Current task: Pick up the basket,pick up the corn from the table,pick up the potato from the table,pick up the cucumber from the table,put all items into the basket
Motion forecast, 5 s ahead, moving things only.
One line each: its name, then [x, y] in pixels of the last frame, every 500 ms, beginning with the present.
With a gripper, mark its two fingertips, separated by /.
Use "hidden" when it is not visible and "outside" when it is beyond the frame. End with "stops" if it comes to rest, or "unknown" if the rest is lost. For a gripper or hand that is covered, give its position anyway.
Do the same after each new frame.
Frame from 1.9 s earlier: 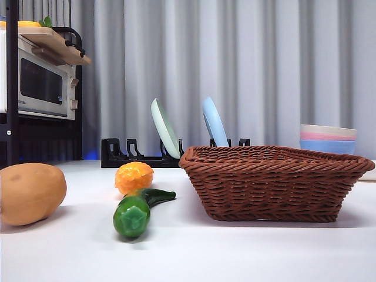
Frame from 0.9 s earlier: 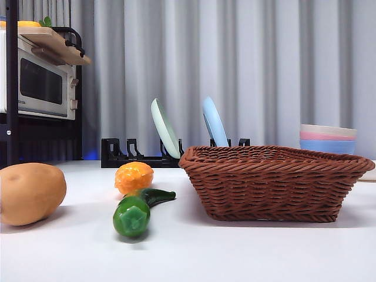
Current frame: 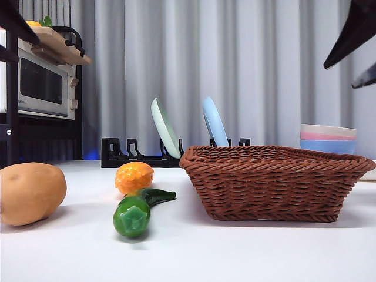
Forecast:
brown wicker basket: [275, 183] [275, 183] [276, 180] [281, 122] [299, 45] [311, 31] [310, 42] [295, 68] [252, 89] [232, 100] [233, 102]
orange-yellow corn cob: [134, 179] [134, 179] [134, 179] [134, 179] [134, 179] [133, 179] [132, 150] [145, 72] [177, 42] [199, 54] [209, 86]
left gripper: [18, 60]/[39, 43] [13, 65]/[43, 39] [9, 75]/[41, 47] [45, 88]/[78, 59] [106, 145]/[145, 130] [118, 183]/[154, 176] [120, 153]/[152, 157] [129, 73]/[167, 78] [159, 49]/[202, 48] [180, 61]/[226, 59] [189, 82]/[240, 79]
right gripper: [325, 68]/[352, 87] [296, 107]/[331, 127] [288, 172]/[300, 178] [299, 107]/[307, 113] [328, 31]/[335, 36] [342, 17]/[348, 23] [344, 26]/[350, 32] [328, 53]/[334, 58] [284, 76]/[291, 81] [265, 88]/[272, 92] [266, 88]/[273, 93]

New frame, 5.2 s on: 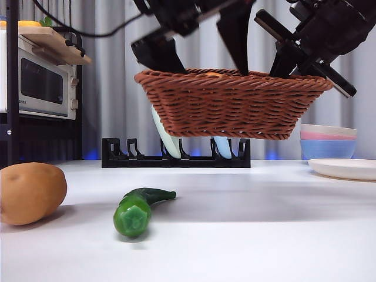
brown wicker basket: [233, 103] [235, 101] [239, 102] [245, 103] [246, 103] [246, 103] [246, 103] [246, 103] [230, 101] [214, 99] [216, 102]
tan potato: [28, 194] [28, 194] [28, 194] [28, 194] [28, 194] [26, 192] [16, 184] hidden hidden [172, 21] [194, 76]
left gripper: [191, 80]/[246, 76] outside outside [0, 124]/[44, 126] [0, 166]/[75, 164] [0, 203]/[73, 202] [0, 202]/[53, 202] outside outside [158, 37]/[205, 25] [174, 88]/[225, 81]
right gripper: [266, 89]/[273, 93] [268, 88]/[275, 93] [272, 89]/[279, 94] [277, 90]/[284, 95] [277, 90]/[284, 95] [277, 90]/[284, 95] [277, 90]/[284, 95] [277, 90]/[284, 95] [262, 88]/[269, 92] [248, 85]/[255, 90] [250, 86]/[257, 91]

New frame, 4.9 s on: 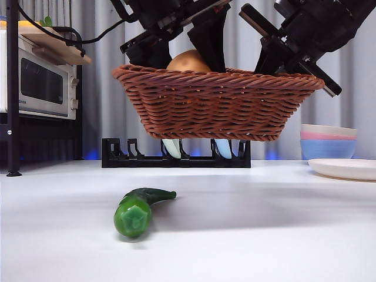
brown wicker basket: [216, 102] [216, 103] [221, 99] [244, 94] [268, 93] [278, 94] [278, 95] [281, 99] [282, 102] [279, 103] [241, 94]
tan potato: [192, 75] [205, 83] [224, 80] [249, 76] [273, 75] [282, 77] [283, 78] [285, 81] hidden hidden hidden
green pepper-shaped cucumber: [139, 210] [139, 210] [139, 210] [139, 210] [139, 210] [139, 210] [137, 210] [129, 211] hidden hidden [176, 32]
left gripper: [174, 89]/[223, 83] [176, 82]/[231, 74] outside outside [75, 111]/[146, 97] [105, 185]/[175, 178] [106, 210]/[166, 206] [119, 207]/[144, 209] outside outside [163, 36]/[180, 38]
right gripper: [250, 86]/[257, 91] [250, 86]/[257, 91] [255, 85]/[262, 89] [278, 79]/[285, 84] [301, 80]/[308, 85] [310, 82]/[317, 87] [310, 83]/[318, 88] [312, 86]/[319, 91] [312, 91]/[319, 95] [308, 94]/[315, 99] [273, 90]/[280, 95]

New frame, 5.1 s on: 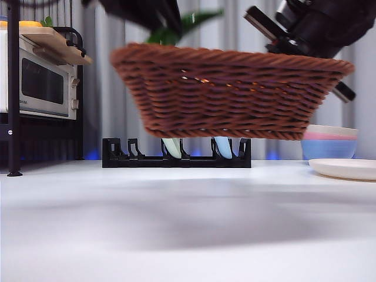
brown wicker basket: [229, 91] [221, 102] [205, 142] [201, 183] stops
orange-yellow corn cob: hidden hidden [175, 139] [172, 177] stops
tan potato: hidden hidden [214, 123] [213, 165] stops
left gripper: [163, 36]/[180, 38] [152, 76]/[188, 73] outside outside outside outside [47, 48]/[52, 45] [18, 84]/[22, 80] [13, 88]/[18, 84] outside outside
right gripper: [261, 89]/[269, 93] [252, 93]/[259, 97] [249, 116]/[257, 120] [241, 138]/[266, 145] [244, 68]/[290, 89] [275, 28]/[294, 40] [293, 46]/[296, 49] [301, 58]/[305, 63] [307, 65]/[310, 69] stops

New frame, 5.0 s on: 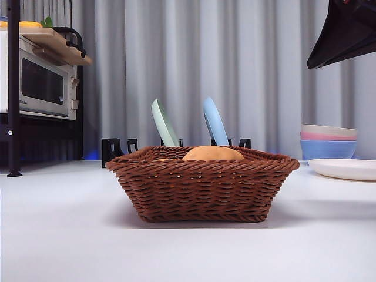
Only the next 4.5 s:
right gripper: [307, 65]/[310, 69] [307, 65]/[310, 69] [307, 65]/[310, 69] [317, 56]/[320, 61] [328, 46]/[332, 51] outside outside outside outside outside

